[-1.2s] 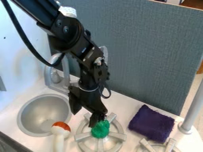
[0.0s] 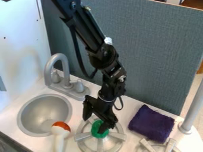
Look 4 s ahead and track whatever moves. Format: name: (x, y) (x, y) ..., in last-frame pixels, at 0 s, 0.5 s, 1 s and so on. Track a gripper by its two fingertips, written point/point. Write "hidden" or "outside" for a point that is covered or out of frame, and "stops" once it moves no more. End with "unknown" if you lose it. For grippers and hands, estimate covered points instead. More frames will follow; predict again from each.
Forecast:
green toy vegetable: (100, 129) (100, 129) (100, 129) (122, 130) (144, 132) hidden hidden hidden hidden
black robot gripper: (85, 120)/(100, 134) (89, 122)/(101, 133) (93, 125)/(100, 131) (114, 126)/(121, 132) (136, 127)/(142, 133) (147, 137)/(153, 140) (152, 151)/(159, 151) (148, 148)/(160, 151) (143, 144)/(161, 151)

